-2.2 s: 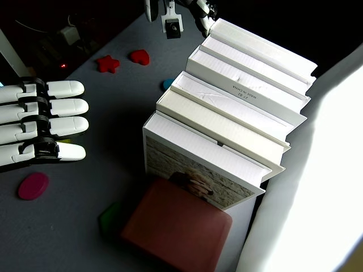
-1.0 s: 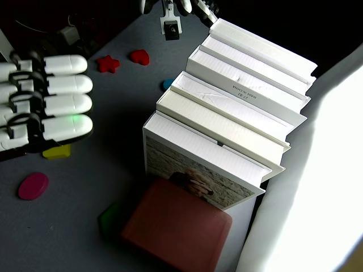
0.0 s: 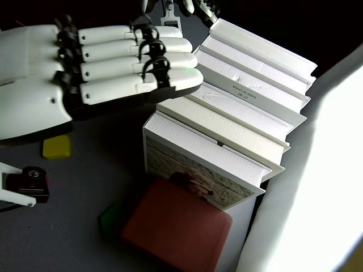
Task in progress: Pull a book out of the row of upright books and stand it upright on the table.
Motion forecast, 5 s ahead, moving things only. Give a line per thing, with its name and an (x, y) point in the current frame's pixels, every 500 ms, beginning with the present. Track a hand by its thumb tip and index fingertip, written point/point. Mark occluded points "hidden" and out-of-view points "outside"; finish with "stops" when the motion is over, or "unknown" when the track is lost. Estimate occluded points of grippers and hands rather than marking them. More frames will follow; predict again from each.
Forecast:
white book with creased top edge: (221, 137) (220, 136) (211, 130) (190, 118) (165, 106) (155, 101) (155, 101) (155, 101) (155, 101) (154, 101) (140, 95)
white book with photo cover: (200, 169) (200, 169) (199, 169) (198, 171) (197, 173) (196, 173) (196, 173) (196, 173) (196, 173) (196, 175) (194, 177)
cream book: (211, 153) (211, 153) (210, 154) (209, 155) (208, 157) (208, 157) (208, 157) (208, 157) (208, 157) (207, 158) (205, 161)
left robot hand: (105, 71)/(183, 34) (134, 75)/(201, 73) (126, 71)/(187, 77) (91, 65)/(147, 62) (54, 65)/(110, 57) (36, 61)/(92, 34) (44, 61)/(103, 5) (71, 78)/(132, 10) (90, 90)/(151, 13) (100, 92)/(142, 36) (95, 90)/(124, 42)
right robot hand: (145, 12)/(189, 15) (145, 12)/(189, 17) (145, 12)/(189, 18) (145, 12)/(189, 18) (146, 13)/(190, 18) (147, 13)/(190, 17) (147, 13)/(191, 17) (148, 13)/(191, 18) (149, 13)/(192, 18) (149, 13)/(193, 20) (149, 14)/(193, 23)

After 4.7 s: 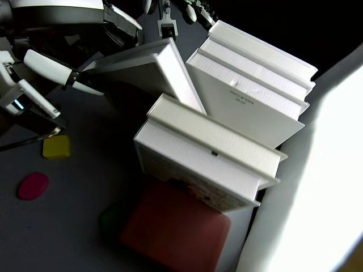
white book with creased top edge: (153, 101) (132, 91) (111, 82) (90, 74) (76, 74) (73, 84) (69, 95) (63, 96) (71, 103) (94, 102) (97, 100)
white book with photo cover: (195, 176) (193, 178) (189, 183) (185, 188) (184, 190) (184, 189) (185, 187) (185, 186) (185, 186) (180, 193) (180, 193)
cream book: (206, 159) (204, 162) (200, 166) (196, 170) (194, 172) (194, 171) (194, 170) (195, 169) (195, 169) (191, 176) (191, 176)
left robot hand: (104, 93)/(135, 50) (89, 87)/(116, 37) (62, 69)/(91, 26) (36, 50)/(66, 16) (19, 43)/(50, 16) (17, 54)/(47, 33) (15, 64)/(45, 50) (10, 63)/(37, 53) (24, 73)/(54, 63) (61, 71)/(98, 73) (60, 71)/(125, 68)
right robot hand: (149, 14)/(193, 23) (149, 14)/(193, 23) (149, 15)/(194, 24) (150, 16)/(195, 24) (152, 21)/(196, 28) (154, 31)/(197, 36) (156, 41)/(199, 44) (159, 46)/(201, 48) (161, 51)/(204, 45) (161, 56)/(202, 49) (158, 46)/(204, 45)

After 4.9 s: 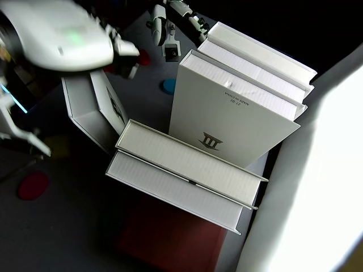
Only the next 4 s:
white book with creased top edge: (99, 100) (92, 102) (103, 98) (113, 93) (111, 92) (107, 93) (109, 93) stops
left robot hand: (60, 71)/(122, 71) (62, 74)/(139, 56) (60, 69)/(133, 34) (58, 64)/(127, 12) (24, 76)/(96, 20) (1, 107)/(42, 63) outside outside outside
right robot hand: (158, 46)/(204, 44) (159, 47)/(201, 49) (159, 42)/(201, 44) (158, 37)/(200, 40) (156, 25)/(209, 32) (154, 9)/(222, 21) (154, 1)/(225, 12) (152, 0)/(221, 8) (150, 0)/(217, 6)

